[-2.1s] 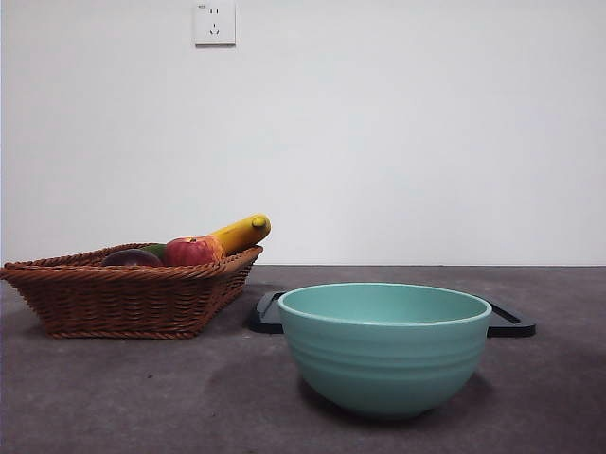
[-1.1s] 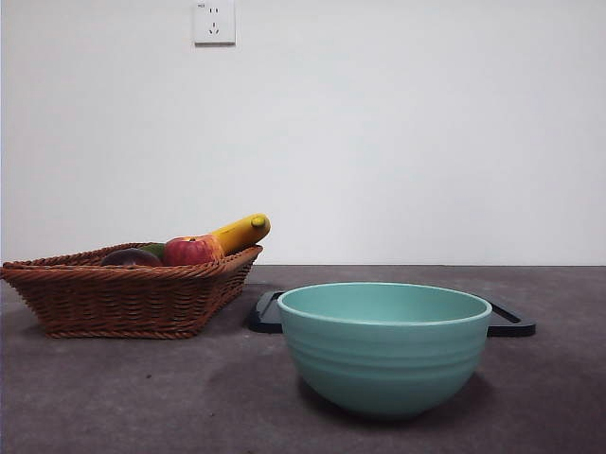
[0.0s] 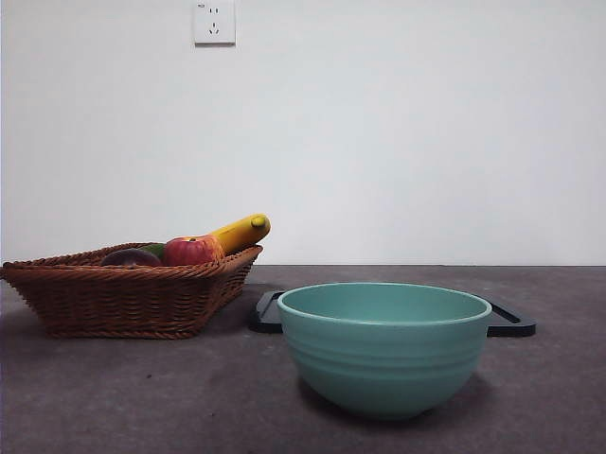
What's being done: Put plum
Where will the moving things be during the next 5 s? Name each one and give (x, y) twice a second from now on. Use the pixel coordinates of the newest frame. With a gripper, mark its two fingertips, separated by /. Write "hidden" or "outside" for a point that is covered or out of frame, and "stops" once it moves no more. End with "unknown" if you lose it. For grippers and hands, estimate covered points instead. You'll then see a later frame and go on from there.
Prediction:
dark red plum: (132, 277) (132, 277) (132, 277) (132, 277) (132, 277) (132, 277) (132, 277) (132, 277) (131, 277) (136, 237) (199, 169)
left gripper: outside outside outside outside outside (62, 132)/(138, 96) (93, 199)/(168, 181) (98, 254)/(173, 245) (103, 280)/(168, 275) (113, 242)/(165, 238) (173, 175)/(233, 171)
right gripper: outside outside (589, 6)/(604, 58) (594, 18)/(604, 71) stops

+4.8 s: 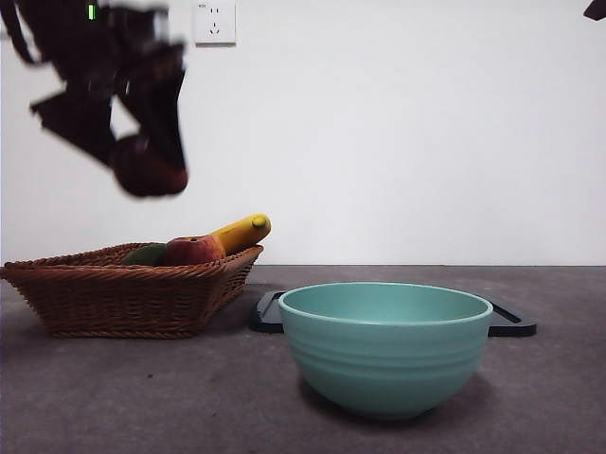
dark red plum: (149, 166) (284, 174) (361, 263) (372, 325) (383, 331) stops
left gripper: (125, 170)/(180, 169) (255, 184)/(325, 175) (332, 270)/(405, 273) (345, 323)/(419, 337) (343, 254)/(422, 257) (271, 49)/(334, 6) (145, 43)/(199, 0) (108, 120)/(95, 0) (109, 120)/(96, 0) (111, 120)/(97, 0) (114, 117)/(101, 0)
right gripper: (590, 18)/(604, 71) (587, 17)/(604, 70) (586, 16)/(604, 69) (586, 16)/(604, 69) (586, 16)/(604, 69) (586, 16)/(604, 69) (590, 20)/(604, 73) (587, 27)/(604, 80) (517, 143)/(567, 189) (455, 256)/(516, 283) (436, 323)/(469, 327)

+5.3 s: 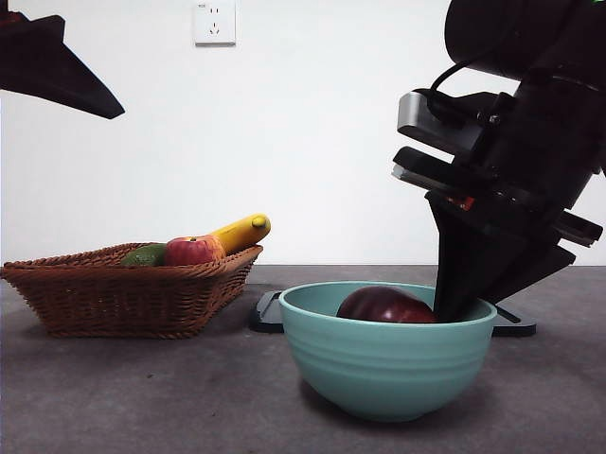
dark red plum: (387, 331) (366, 240) (372, 253) (374, 276) stops
teal bowl: (388, 347) (365, 251) (371, 263) (374, 286) stops
left gripper: (117, 115)/(104, 0) (119, 115)/(106, 0) (119, 114)/(106, 0) (120, 114)/(106, 0) (120, 114)/(106, 0) (120, 114)/(106, 0) (120, 114)/(106, 0) (135, 104)/(131, 0) (209, 72)/(245, 8) (309, 116)/(367, 73) (347, 206)/(407, 191)
right gripper: (445, 331)/(458, 331) (415, 236)/(425, 237) (416, 252)/(423, 254) outside outside outside outside outside outside outside outside

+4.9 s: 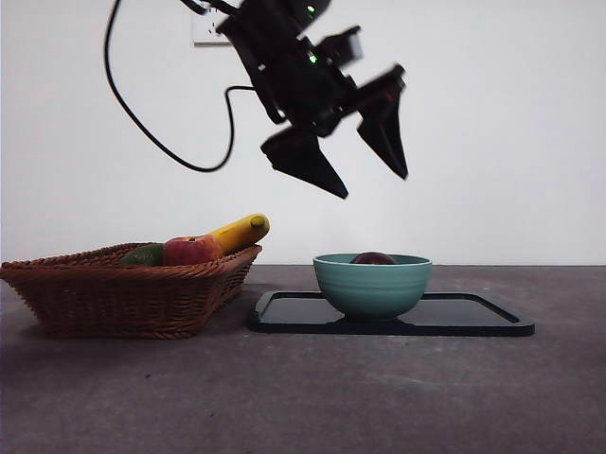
dark red plum: (374, 276) (374, 276) (375, 276) (380, 270) (375, 214) (306, 81) (168, 7) (141, 171) (124, 254) (126, 274) (128, 274)
left gripper: (345, 196)/(405, 178) (356, 246)/(416, 241) (358, 271)/(411, 273) (362, 267)/(404, 269) (357, 211)/(398, 208) (327, 104)/(365, 91) outside (118, 164)/(167, 159) (104, 249)/(150, 248) (107, 267)/(152, 269) (105, 200)/(165, 194)

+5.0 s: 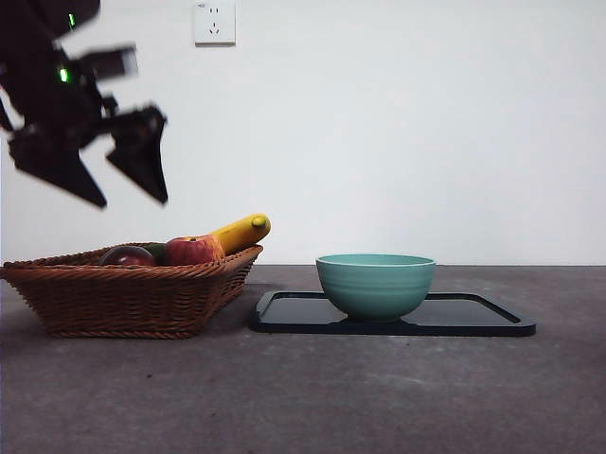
teal bowl: (376, 286) (376, 286) (376, 286) (376, 286) (377, 286) (381, 285) (381, 199) (402, 55) (399, 265) (393, 336) (396, 343)
left gripper: (104, 205)/(165, 202) (112, 70)/(158, 0) (80, 27)/(118, 0) stops
right gripper: outside (518, 25)/(565, 72) (510, 23)/(557, 70) (471, 50)/(517, 90) (427, 173)/(465, 189) (426, 250)/(442, 256) (424, 197)/(432, 199) (461, 50)/(473, 54) (448, 250)/(460, 253) (437, 317)/(458, 319) (425, 257)/(473, 264)

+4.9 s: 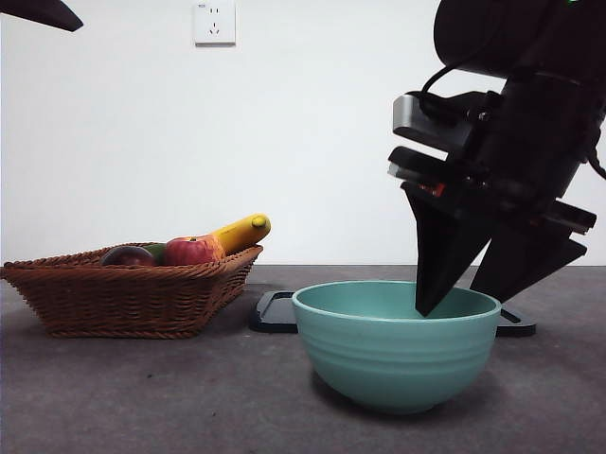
right gripper: (421, 313)/(471, 313) (442, 41)/(484, 75) (522, 2)/(569, 4) outside outside outside outside outside outside outside outside

